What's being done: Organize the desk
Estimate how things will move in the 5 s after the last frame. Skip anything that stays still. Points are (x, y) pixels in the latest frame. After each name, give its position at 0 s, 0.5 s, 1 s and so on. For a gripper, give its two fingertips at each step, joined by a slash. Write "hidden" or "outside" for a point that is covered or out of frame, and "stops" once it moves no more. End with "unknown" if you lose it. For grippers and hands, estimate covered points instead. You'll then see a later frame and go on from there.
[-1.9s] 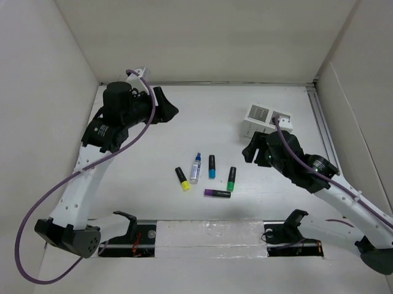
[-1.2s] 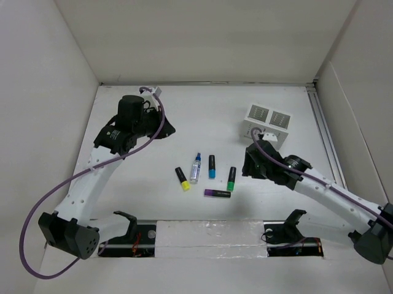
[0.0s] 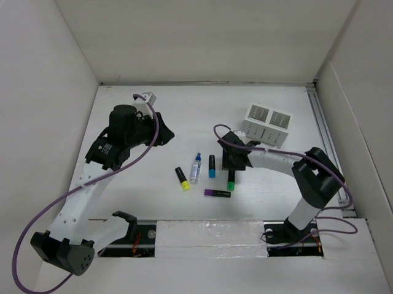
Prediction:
green highlighter: (232, 179) (232, 178) (242, 153) (267, 122) (289, 106) (283, 109) hidden hidden (276, 120) stops
robot's left gripper: (167, 133)/(173, 134) (166, 133)/(172, 133) (166, 132)/(172, 132) (172, 130)/(178, 130) (172, 128)/(178, 128) (176, 124)/(182, 123) (179, 114)/(185, 114) (180, 111)/(186, 111) (177, 115)/(182, 115) (165, 125)/(171, 124) (163, 131)/(169, 131)
robot's right gripper: (226, 168)/(235, 168) (229, 168)/(233, 168) (235, 147)/(239, 148) (290, 91)/(295, 93) (294, 93)/(298, 95) (286, 96)/(290, 98) (276, 105)/(285, 109) (277, 96)/(277, 96) (221, 139)/(228, 138) (209, 159)/(221, 157) (207, 159)/(217, 157)

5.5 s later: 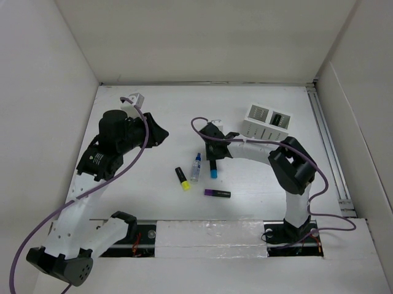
blue highlighter: (213, 167) (254, 131) (289, 110) (293, 107) (288, 110) (280, 118) hidden hidden (282, 122) stops
robot's left gripper: (161, 132)/(168, 132) (166, 131)/(172, 131) (174, 127)/(180, 127) (189, 123)/(196, 124) (213, 123)/(221, 126) (194, 121)/(204, 122) (197, 121)/(207, 122) (192, 110)/(203, 111) (155, 92)/(165, 91) (155, 99)/(165, 99) (157, 100)/(167, 100)
robot's right gripper: (210, 156)/(215, 156) (234, 118)/(239, 119) (298, 99)/(302, 101) (300, 95)/(305, 97) (288, 96)/(293, 98) (283, 106)/(288, 108) (281, 98)/(292, 102) (227, 122)/(227, 122) (178, 168)/(185, 165) (173, 173)/(182, 168) (176, 173)/(181, 170)

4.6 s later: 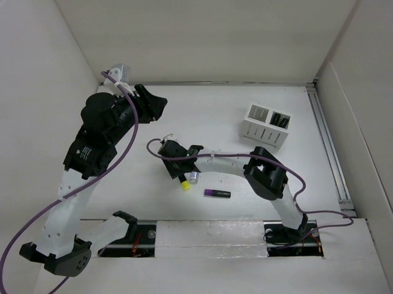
yellow highlighter: (182, 179) (183, 179) (196, 155) (239, 110) (286, 104) (290, 109) (283, 112) (279, 118) hidden (279, 121) (279, 121)
robot's left gripper: (156, 99)/(166, 99) (157, 100)/(167, 100) (157, 100)/(167, 100) (161, 103)/(171, 103) (169, 104)/(178, 104) (172, 108)/(181, 108) (173, 109)/(182, 109) (173, 110)/(182, 110) (175, 113)/(183, 113) (177, 115)/(185, 115) (177, 115)/(185, 115)
robot's right gripper: (174, 173)/(182, 168) (177, 173)/(181, 171) (170, 156)/(174, 154) (245, 96)/(250, 97) (302, 90)/(307, 94) (295, 100)/(300, 103) (288, 102)/(292, 104) (283, 107)/(289, 110) (271, 107)/(271, 107) (223, 174)/(224, 174) (210, 197)/(215, 194)

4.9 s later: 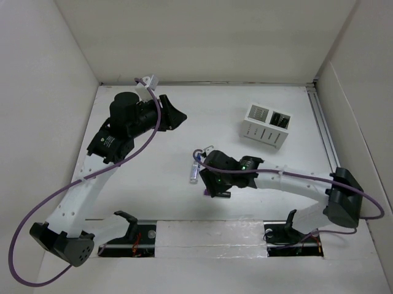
purple highlighter: (217, 194) (217, 194) (217, 194) (219, 194) (219, 195) (222, 192) (246, 132) (283, 99) (285, 110) (279, 115) hidden
robot's left gripper: (178, 115)/(186, 115) (175, 114)/(183, 114) (177, 113)/(185, 114) (177, 113)/(185, 113) (176, 112)/(185, 112) (177, 112)/(185, 112) (178, 112)/(186, 112) (181, 110)/(189, 111) (183, 104)/(191, 104) (183, 102)/(192, 102) (178, 109)/(186, 109)
robot's right gripper: (209, 193)/(219, 187) (206, 205)/(216, 197) (207, 197)/(218, 184) (207, 193)/(216, 182) (210, 192)/(218, 184) (215, 188)/(219, 185) (235, 125)/(240, 125) (284, 89)/(289, 91) (289, 98)/(294, 101) (284, 108)/(289, 111) (281, 99)/(293, 105)

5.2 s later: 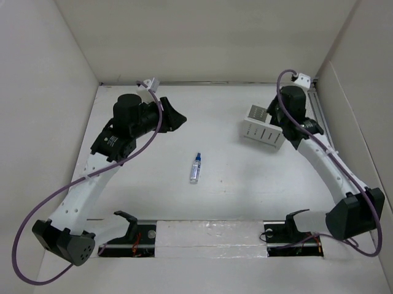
clear spray bottle with blue cap: (196, 168) (196, 168) (196, 167) (197, 165) (210, 149) (252, 106) (265, 106) (261, 111) (257, 112) hidden hidden
robot's left gripper: (178, 117)/(185, 117) (177, 120)/(185, 120) (175, 124)/(183, 124) (175, 126)/(183, 126) (176, 126)/(183, 126) (177, 125)/(184, 126) stops
robot's right gripper: (272, 102)/(272, 102) (199, 150)/(212, 148) (192, 161)/(207, 159) (194, 164)/(200, 164) (200, 147)/(206, 147) (256, 96)/(263, 98) (269, 96)/(276, 98) (262, 100)/(269, 102) (258, 107)/(267, 108) (245, 104)/(264, 107) (204, 159)/(223, 151)

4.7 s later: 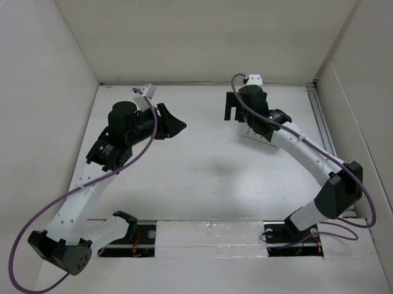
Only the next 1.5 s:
robot's right gripper: (228, 111)/(250, 111) (206, 179)/(224, 170) (200, 199)/(216, 186) (203, 199)/(218, 184)

